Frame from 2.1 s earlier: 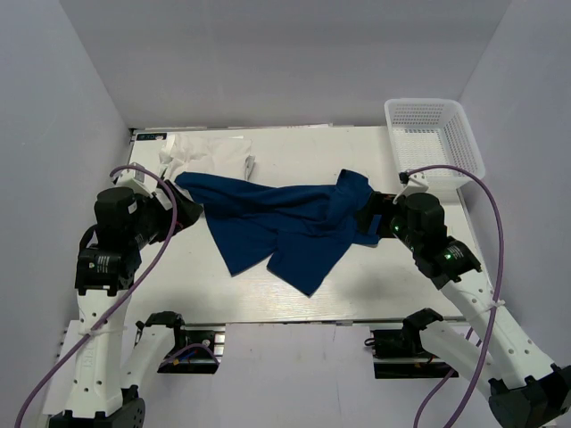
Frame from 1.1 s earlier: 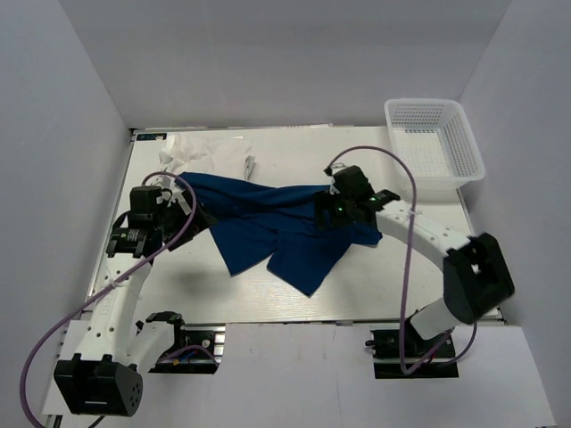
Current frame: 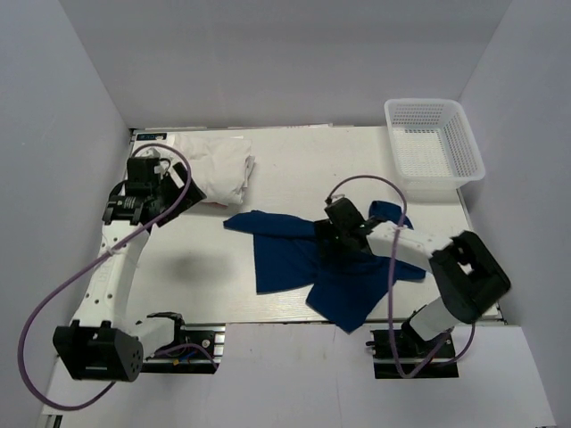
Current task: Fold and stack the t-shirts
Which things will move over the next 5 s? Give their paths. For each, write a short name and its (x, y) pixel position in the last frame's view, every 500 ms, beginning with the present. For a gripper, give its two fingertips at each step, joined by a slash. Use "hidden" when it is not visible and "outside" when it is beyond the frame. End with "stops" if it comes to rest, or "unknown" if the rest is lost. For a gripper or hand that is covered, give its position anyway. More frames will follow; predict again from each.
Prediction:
blue t-shirt with cartoon print: (332, 259) (332, 260) (332, 260) (332, 260) (332, 260) (332, 260) (332, 260) (332, 260) (333, 259) (338, 252) (343, 245)
stack of folded shirts with white top: (205, 169) (205, 169) (204, 169) (185, 165) (161, 154) stops
robot's left gripper: (179, 212)/(204, 195) (186, 175)/(212, 164) (181, 175)/(206, 166) (154, 164)/(178, 155) (134, 156)/(155, 143) (136, 148)/(156, 132) (175, 127)/(200, 111) (239, 267)/(264, 257) (248, 295)/(276, 291) (269, 295)/(269, 295) (270, 249)/(270, 249)
robot's right gripper: (320, 251)/(345, 246) (310, 219)/(335, 211) (317, 221)/(342, 213) (316, 216)/(342, 207) (309, 202)/(334, 194) (304, 194)/(329, 187) (320, 216)/(344, 210) (336, 290)/(359, 285) (335, 325)/(359, 313) (341, 314)/(353, 307) (335, 263)/(335, 263)

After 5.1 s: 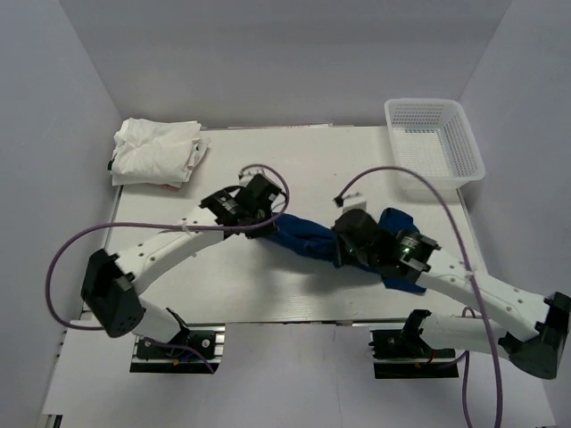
blue t-shirt with cartoon print: (344, 243) (325, 205) (330, 162) (335, 190) (332, 227) (332, 223) (332, 222) (333, 219) (332, 214) (331, 209) (330, 206)
robot's left gripper: (270, 231)/(270, 231) (195, 171)/(195, 171) (77, 145)/(77, 145) (146, 140)/(146, 140) (220, 212)/(220, 212) (206, 223)/(231, 212) (191, 236)/(218, 221) (197, 239)/(222, 225) (201, 233)/(223, 217) (216, 230)/(224, 223) (221, 222)/(221, 222)
robot's right gripper: (338, 247)/(338, 247) (407, 158)/(407, 158) (516, 83)/(516, 83) (531, 84)/(531, 84) (370, 136)/(370, 136) (333, 138)/(360, 132) (334, 253)/(359, 250) (340, 248)/(365, 248) (346, 220)/(372, 220) (341, 253)/(367, 250) (337, 283)/(363, 276)

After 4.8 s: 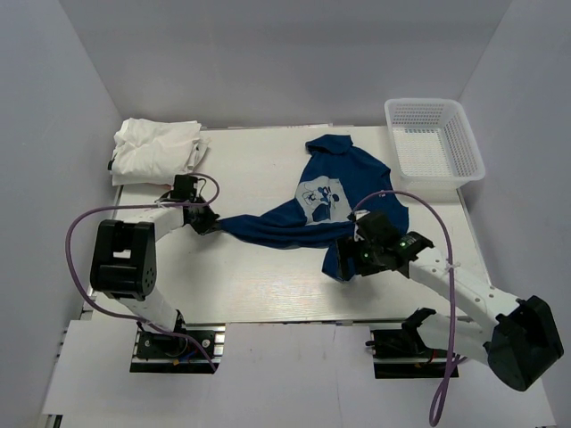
blue t-shirt with cartoon print: (330, 207) (330, 205) (330, 203) (292, 164) (315, 156) (292, 199) (293, 158) (299, 100) (294, 213) (292, 226) (289, 222)
robot's left gripper: (221, 226)/(221, 226) (219, 217)/(219, 217) (214, 211)/(214, 211) (177, 113)/(177, 113) (91, 89)/(91, 89) (113, 82)/(113, 82) (181, 63)/(181, 63) (181, 122)/(181, 122) (206, 269)/(227, 255) (200, 240)/(223, 223) (201, 221)/(221, 204)
robot's right gripper: (338, 274)/(364, 269) (339, 277)/(364, 273) (353, 250)/(353, 250) (414, 143)/(414, 143) (530, 84)/(530, 84) (478, 74)/(478, 74) (409, 41)/(409, 41) (413, 114)/(413, 114) (360, 267)/(387, 267) (345, 226)/(373, 226) (325, 205)/(350, 206)

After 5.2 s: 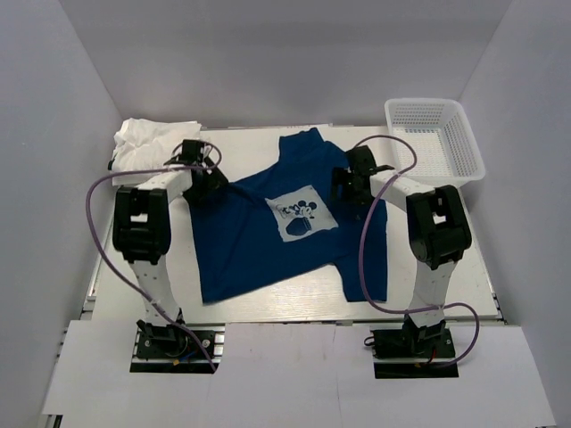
blue t-shirt with cartoon print: (288, 220) (295, 206) (295, 206) (296, 205) (297, 204) (301, 201) (301, 201) (301, 201) (301, 201) (301, 201) (303, 210)
robot's left gripper: (204, 204)/(224, 188) (210, 176)/(230, 162) (217, 184)/(237, 171) (220, 194)/(241, 181) (212, 198)/(235, 185) (199, 224)/(223, 209) (189, 276)/(212, 256) (195, 263)/(206, 250) (206, 251)/(206, 251) (206, 253)/(206, 253) (197, 267)/(197, 267)
robot's right gripper: (333, 201)/(357, 204) (343, 198)/(367, 203) (336, 166)/(361, 167) (322, 150)/(344, 152) (330, 146)/(351, 151) (327, 142)/(347, 142) (318, 201)/(341, 191) (331, 274)/(354, 265) (333, 295)/(359, 286) (354, 283)/(354, 283) (372, 302)/(372, 302)

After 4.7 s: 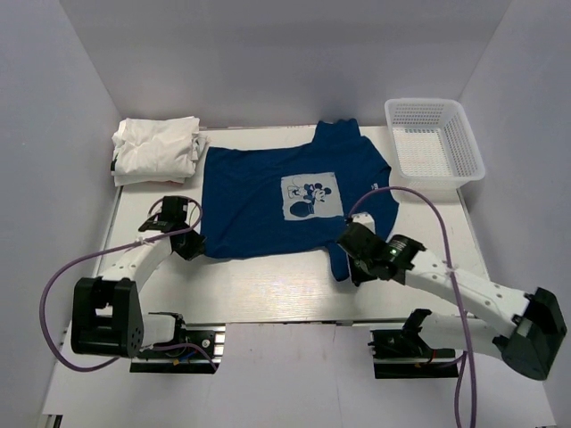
blue t-shirt with cartoon print: (301, 201) (305, 215) (306, 210) (304, 201) (303, 196) stops
robot's left gripper: (203, 251)/(203, 251) (198, 271)/(198, 271) (209, 219)/(209, 219) (209, 202)/(209, 202) (204, 199)/(204, 199) (195, 208)/(212, 187) (188, 206)/(207, 185) (217, 214)/(236, 196) (219, 208)/(238, 190) (216, 181)/(234, 163) (219, 212)/(238, 194)
robot's right gripper: (356, 274)/(356, 274) (374, 304)/(374, 304) (356, 239)/(356, 239) (360, 197)/(360, 197) (366, 187)/(366, 187) (343, 179)/(365, 168) (337, 192)/(361, 187) (341, 212)/(365, 213) (345, 213)/(369, 214) (351, 208)/(376, 210) (351, 219)/(375, 222)

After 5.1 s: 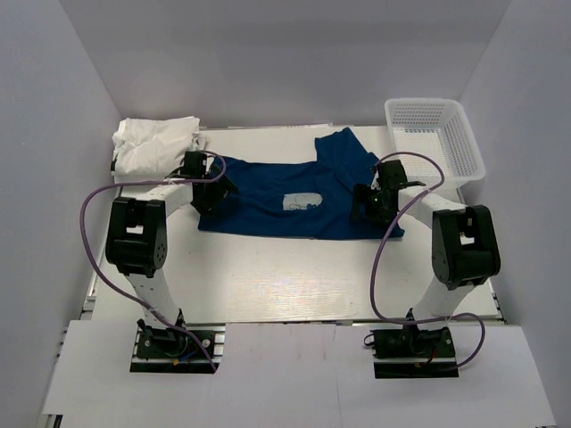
blue t-shirt with cartoon print: (303, 193) (303, 238) (303, 240) (303, 241) (303, 241) (303, 241) (295, 242) stops
robot's left gripper: (218, 213)/(237, 195) (193, 269)/(214, 249) (185, 236)/(206, 214) (196, 233)/(217, 212) (207, 264)/(227, 243) (205, 264)/(225, 244) (194, 271)/(216, 251) (188, 221)/(211, 202) (191, 208)/(209, 196) (197, 207)/(203, 203) (196, 206)/(196, 206)
robot's right gripper: (351, 220)/(376, 223) (355, 265)/(380, 269) (342, 233)/(369, 229) (350, 234)/(376, 225) (342, 227)/(368, 219) (351, 228)/(376, 221) (373, 214)/(400, 212) (345, 182)/(371, 180) (332, 161)/(356, 159) (333, 165)/(357, 163) (326, 165)/(349, 163)

